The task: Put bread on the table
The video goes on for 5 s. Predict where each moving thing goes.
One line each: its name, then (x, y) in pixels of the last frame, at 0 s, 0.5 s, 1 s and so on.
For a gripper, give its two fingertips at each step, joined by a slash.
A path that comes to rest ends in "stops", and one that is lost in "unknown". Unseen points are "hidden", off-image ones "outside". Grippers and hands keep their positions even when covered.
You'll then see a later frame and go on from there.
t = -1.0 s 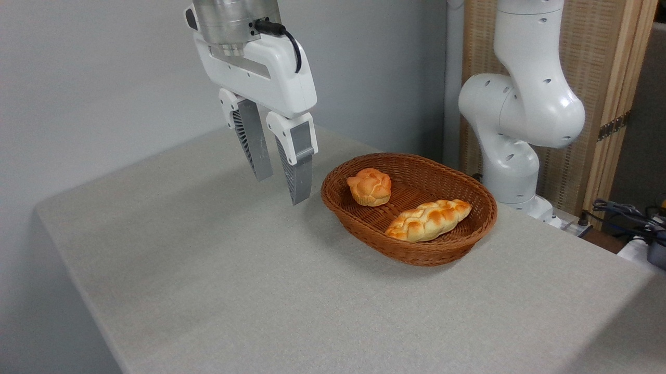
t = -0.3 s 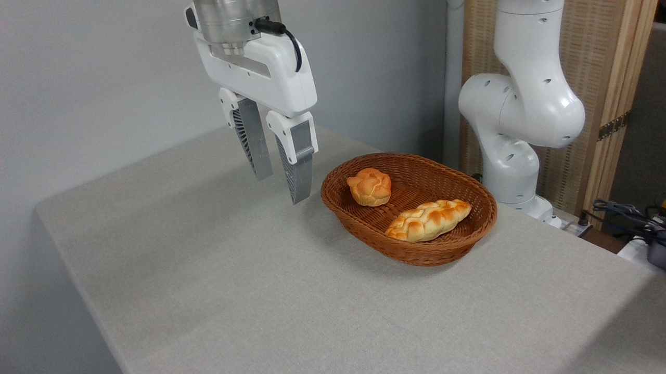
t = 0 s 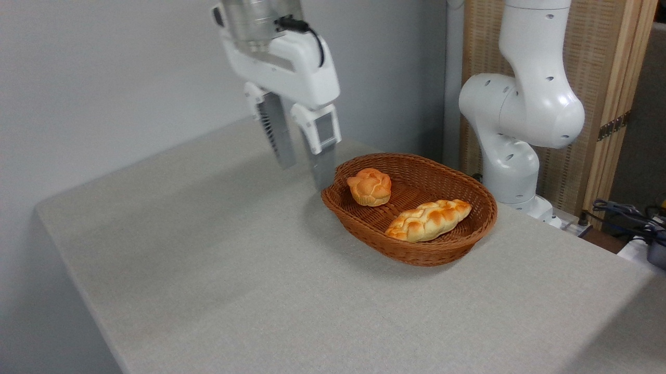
round orange bread roll: (369, 187) (369, 187) (369, 187) (369, 187) (370, 187) (371, 185) (361, 190) (311, 221) (261, 252) (251, 260) (251, 260)
robot gripper: (324, 189)/(287, 167) (350, 177)/(337, 161) (363, 179)/(359, 164) (366, 189)/(362, 173) (369, 197)/(366, 181) (370, 194)/(367, 180) (360, 197)/(358, 185) (310, 228)/(304, 214) (259, 259)/(251, 242) (240, 243)/(223, 216) (281, 202)/(247, 178)

